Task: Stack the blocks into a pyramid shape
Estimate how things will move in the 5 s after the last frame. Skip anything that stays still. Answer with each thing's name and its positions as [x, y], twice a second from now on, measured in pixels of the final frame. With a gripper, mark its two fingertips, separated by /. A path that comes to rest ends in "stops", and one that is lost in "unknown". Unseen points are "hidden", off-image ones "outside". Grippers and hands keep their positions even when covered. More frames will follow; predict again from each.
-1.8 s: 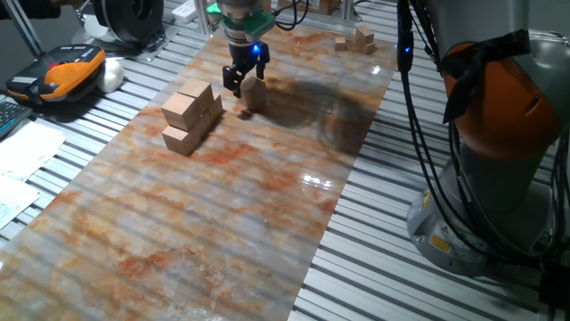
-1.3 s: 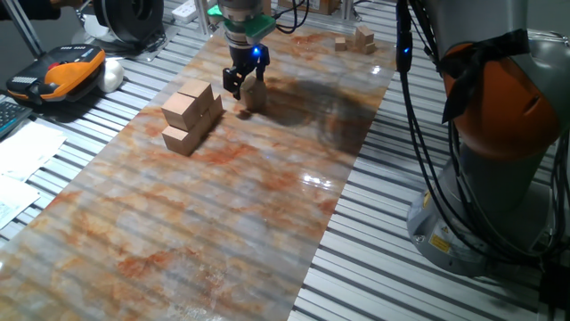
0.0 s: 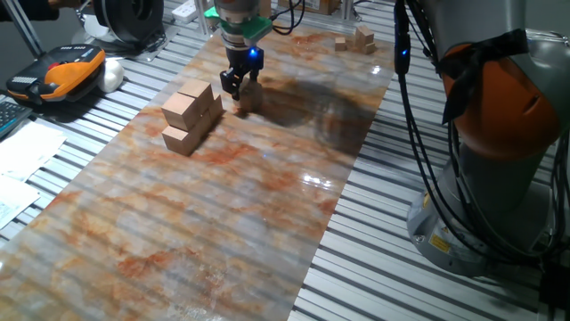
wooden cube block: [248, 95] [247, 96] [247, 96] [245, 90] [241, 80] [236, 70] [226, 65] [211, 60] [196, 63] [190, 65] [185, 68]
gripper: [238, 99]/[254, 86] [239, 99]/[252, 88] [240, 99]/[252, 87] [237, 91]/[250, 81] [233, 81]/[246, 71] [229, 72]/[242, 61] [218, 65]/[232, 55] [199, 62]/[215, 52] [185, 65]/[201, 54] [178, 68]/[194, 57] [176, 71]/[190, 58]

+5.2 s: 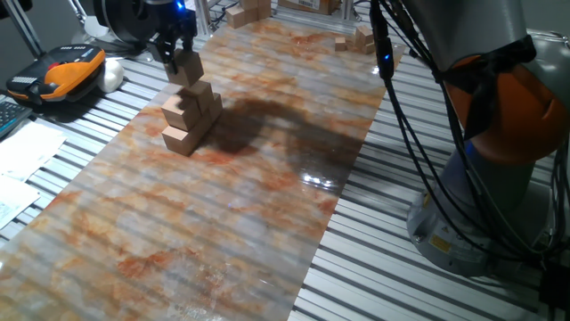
wooden cube block: [183, 69] [182, 70] [181, 72] [180, 74] [180, 75] [180, 76] [180, 78] stops
gripper: [174, 72]/[188, 59] [171, 75]/[186, 62] [171, 76]/[186, 62] [170, 77]/[184, 64] [170, 79]/[184, 65] [169, 79]/[184, 66] [169, 82]/[183, 68] [170, 84]/[184, 70] stops

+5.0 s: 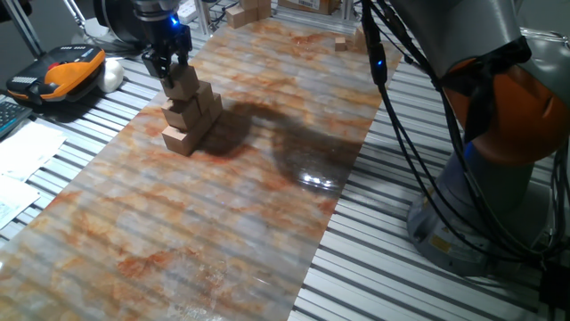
gripper: [170, 86]/[185, 73] [170, 87]/[185, 73] [169, 88]/[186, 73] [168, 89]/[187, 72] [171, 85]/[190, 69] [177, 77]/[196, 61] [188, 67]/[200, 56] [204, 62]/[208, 59] [202, 58]/[202, 58] [198, 61]/[198, 61] [198, 62]/[198, 62]

